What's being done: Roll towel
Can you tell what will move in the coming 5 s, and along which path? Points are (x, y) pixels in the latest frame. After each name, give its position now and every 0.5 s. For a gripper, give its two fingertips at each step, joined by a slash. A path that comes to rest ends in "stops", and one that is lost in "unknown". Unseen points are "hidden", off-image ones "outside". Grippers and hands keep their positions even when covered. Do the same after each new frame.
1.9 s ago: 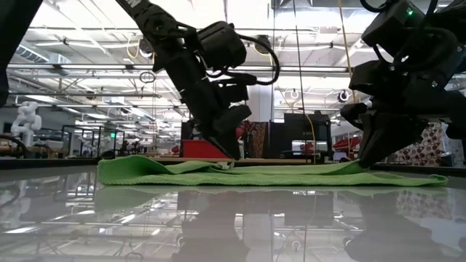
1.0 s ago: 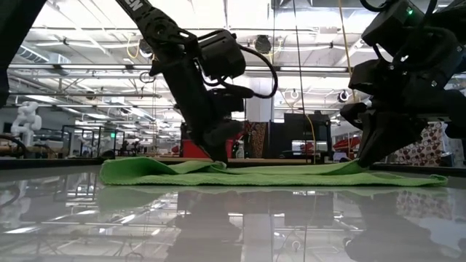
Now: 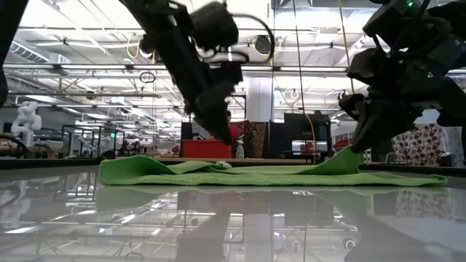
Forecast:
green towel: (267, 172) (266, 172) (265, 170) (260, 144) (276, 127) (272, 128) (262, 134) (256, 139) (255, 144) (261, 150) (266, 154)
robot's left gripper: (227, 141)/(229, 142) (224, 170)/(230, 171) (234, 143)/(234, 143) (211, 76)/(211, 76) (180, 64)/(180, 64) (182, 76)/(182, 76) (172, 116)/(172, 116) (177, 108)/(177, 108) (169, 120)/(169, 120) (174, 131)/(173, 131) (170, 139)/(169, 139)
robot's right gripper: (352, 151)/(352, 151) (353, 151)/(353, 151) (356, 153)/(356, 153) (352, 89)/(352, 89) (360, 38)/(360, 38) (361, 65)/(361, 65) (358, 95)/(358, 95) (353, 103)/(353, 103) (349, 113)/(349, 113) (355, 118)/(355, 118) (373, 132)/(373, 132)

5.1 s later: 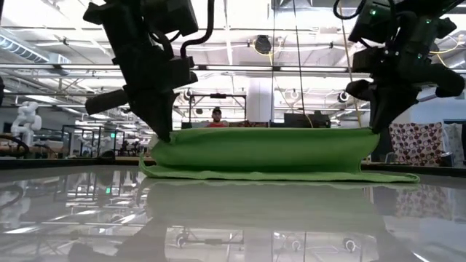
green towel: (267, 155) (268, 160) (269, 164) (271, 166) (276, 170) (277, 170) (278, 170) (277, 170) (273, 170) (272, 171) (247, 171)
robot's left gripper: (169, 139)/(168, 140) (166, 141)/(165, 141) (162, 143)/(161, 143) (160, 150)/(159, 150) (152, 175)/(148, 177) (161, 163)/(149, 166) (159, 147)/(147, 149) (176, 162)/(167, 165) (169, 163)/(160, 167) (186, 162)/(178, 165) (176, 181)/(167, 183)
robot's right gripper: (374, 132)/(374, 132) (362, 119)/(362, 119) (390, 135)/(390, 135) (410, 175)/(410, 175) (420, 177)/(415, 177) (420, 161)/(405, 162) (404, 142)/(392, 143) (383, 139)/(374, 140) (374, 138)/(367, 138) (350, 147)/(345, 148) (332, 179)/(330, 177)

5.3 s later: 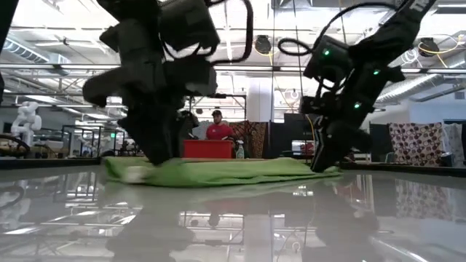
green towel: (227, 172) (229, 172) (229, 172) (227, 172) (240, 172) (260, 173) (262, 173) (262, 173) (262, 173) (263, 174) (267, 171)
robot's left gripper: (176, 175)/(168, 175) (222, 150)/(217, 150) (229, 150)/(224, 152) (219, 171)/(213, 171) (214, 174)/(209, 173) (241, 148)/(237, 147) (201, 133)/(192, 132) (147, 129)/(130, 133) (173, 160)/(158, 174) (203, 158)/(181, 181) (224, 166)/(206, 189)
robot's right gripper: (315, 173)/(313, 171) (301, 146)/(301, 144) (292, 141)/(292, 141) (296, 177)/(296, 174) (290, 177)/(288, 173) (297, 160)/(295, 157) (317, 110)/(311, 109) (359, 131)/(339, 126) (336, 169)/(314, 146) (330, 184)/(314, 166) (317, 178)/(313, 173)

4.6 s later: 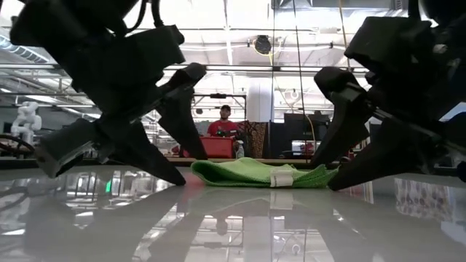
green towel: (264, 174) (268, 170) (273, 165) (285, 170) (290, 174) (290, 174) (289, 174) (289, 174) (286, 174) (281, 175) (282, 173)
robot's left gripper: (207, 161)/(186, 184) (223, 175)/(207, 194) (212, 191)/(201, 202) (224, 191)/(224, 191) (232, 186)/(232, 186) (223, 185)/(223, 185) (226, 178)/(226, 177) (226, 177)/(226, 177) (223, 177)/(223, 177) (222, 178)/(222, 176) (227, 148)/(225, 139)
robot's right gripper: (329, 185)/(313, 169) (314, 176)/(313, 175) (315, 148)/(315, 148) (344, 159)/(344, 159) (353, 176)/(353, 176) (357, 165)/(356, 165) (407, 132)/(379, 122) (377, 187)/(360, 174) (338, 179)/(327, 168) (332, 192)/(322, 183) (344, 206)/(343, 206)

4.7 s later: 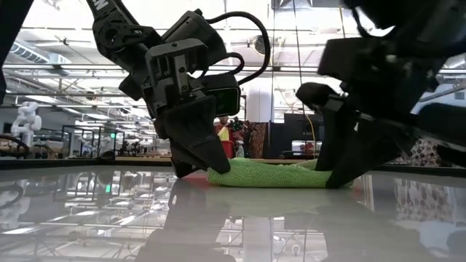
green towel: (280, 175) (284, 171) (288, 168) (288, 166) (287, 164) (285, 163) (284, 162) (283, 162) (283, 165) (290, 171) (293, 172)
robot's left gripper: (221, 178)/(221, 174) (228, 136)/(222, 126) (219, 120)/(200, 135) (242, 167)/(226, 185) (232, 179)/(218, 196) (225, 168)/(210, 186) (232, 154)/(209, 185) (228, 165)/(211, 187) (211, 187)/(207, 192) (209, 203)/(209, 203) (211, 195)/(211, 195)
robot's right gripper: (340, 203)/(328, 196) (341, 193)/(341, 193) (349, 175)/(349, 175) (326, 153)/(326, 153) (329, 151)/(329, 151) (329, 150)/(329, 150) (329, 149)/(329, 149) (328, 149)/(328, 149) (327, 149)/(327, 149) (330, 160)/(322, 163) (369, 172)/(327, 159)

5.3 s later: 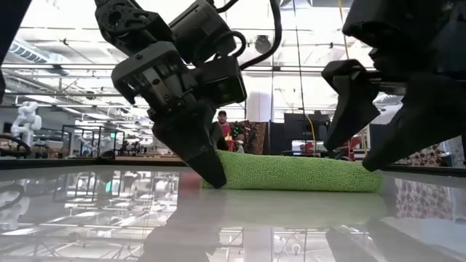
green towel: (291, 172) (288, 172) (285, 172) (283, 172) (280, 172) (279, 172) (280, 172) (284, 172) (287, 172) (290, 172) (293, 172)
robot's left gripper: (211, 191)/(211, 191) (218, 182)/(218, 182) (217, 184)/(212, 177) (202, 174)/(184, 172) (216, 131)/(190, 148) (222, 163)/(196, 197) (224, 182)/(206, 205) (210, 200)/(209, 201) (208, 178)/(207, 177) (211, 180)/(210, 179) (219, 183)/(218, 182)
robot's right gripper: (367, 165)/(330, 148) (356, 185)/(335, 170) (345, 190)/(344, 190) (356, 195)/(356, 195) (359, 191)/(359, 191) (353, 187)/(353, 187) (354, 187)/(353, 187) (365, 190)/(365, 190) (384, 188)/(356, 183) (381, 153)/(346, 137) (378, 184)/(344, 160)

